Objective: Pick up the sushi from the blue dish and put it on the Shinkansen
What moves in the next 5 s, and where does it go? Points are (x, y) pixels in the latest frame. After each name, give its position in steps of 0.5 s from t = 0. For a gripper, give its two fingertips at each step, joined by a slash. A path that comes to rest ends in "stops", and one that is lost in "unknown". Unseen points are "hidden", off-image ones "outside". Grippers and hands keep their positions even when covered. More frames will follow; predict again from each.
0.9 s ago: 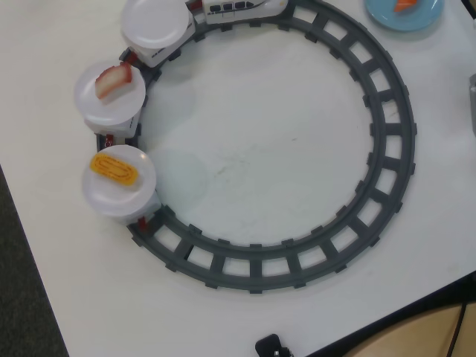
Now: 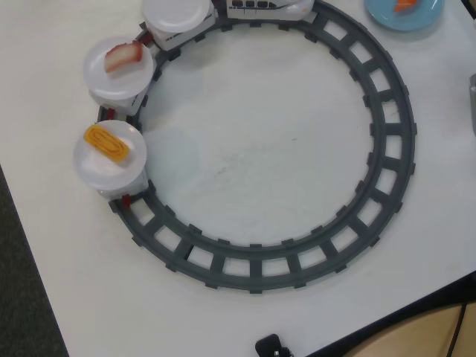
white Shinkansen toy locomotive: (270, 2) (284, 4) (298, 7) (311, 11) (324, 15) (336, 22) (347, 28) (358, 37) (367, 46) (375, 56) (382, 66)
white train car with plate: (179, 11) (193, 6) (206, 2) (221, 1) (234, 0) (249, 0) (263, 0) (277, 0) (291, 1) (305, 3) (318, 5)
white train car with plate: (120, 74) (128, 61) (136, 48) (146, 37) (156, 27) (168, 18) (181, 11) (194, 6) (207, 2) (222, 1) (236, 0)
white train car with plate: (112, 159) (109, 143) (107, 128) (108, 114) (110, 100) (115, 86) (120, 73) (128, 60) (137, 48) (147, 36) (158, 25)
red and white sushi: (123, 57) (132, 44) (140, 31) (150, 21) (161, 11) (174, 2) (187, 0) hidden hidden hidden hidden
yellow egg sushi: (106, 143) (105, 127) (104, 111) (106, 97) (109, 82) (115, 68) (121, 54) (129, 41) (138, 29) (149, 19) (160, 8)

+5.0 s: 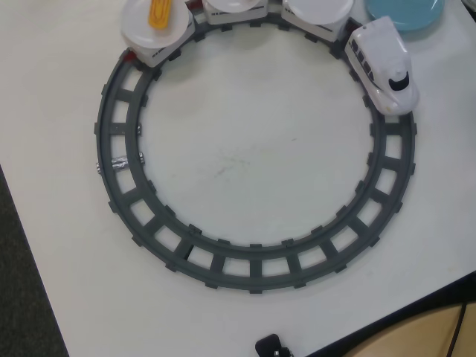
orange salmon sushi: hidden hidden (460, 42) (454, 63) (442, 76) (434, 70) (425, 65) (421, 72) (416, 80) (411, 91) (412, 106)
white Shinkansen toy locomotive: (382, 66) (388, 80) (394, 95) (398, 110) (399, 124) (399, 138) (399, 152) (394, 166) (389, 180) (383, 194) (375, 206)
white train car with plate: (318, 5) (332, 11) (345, 18) (357, 27) (367, 36) (377, 48) (386, 59) (392, 72) (397, 85) (402, 99) (404, 113)
white train car with plate: (236, 0) (250, 0) (264, 0) (278, 0) (292, 2) (306, 4) (320, 6) (332, 12) (345, 18) (357, 27) (368, 37)
white train car with plate: (158, 25) (170, 17) (183, 10) (196, 4) (209, 2) (223, 1) (237, 0) (251, 0) (264, 0) (278, 0) (292, 1)
red and white sushi: hidden hidden hidden hidden hidden hidden (332, 1) (344, 7) (355, 14) (365, 23) (375, 34)
yellow egg sushi: (160, 8) (171, 3) (183, 0) (196, 0) (204, 0) hidden hidden hidden hidden hidden hidden
white robot gripper: outside outside (445, 44)/(455, 43) (440, 68)/(447, 64) (428, 84)/(432, 75) (422, 76)/(426, 66) (416, 68)/(419, 57) (412, 76)/(414, 64) (408, 84)/(409, 70) (411, 95)/(394, 71) outside

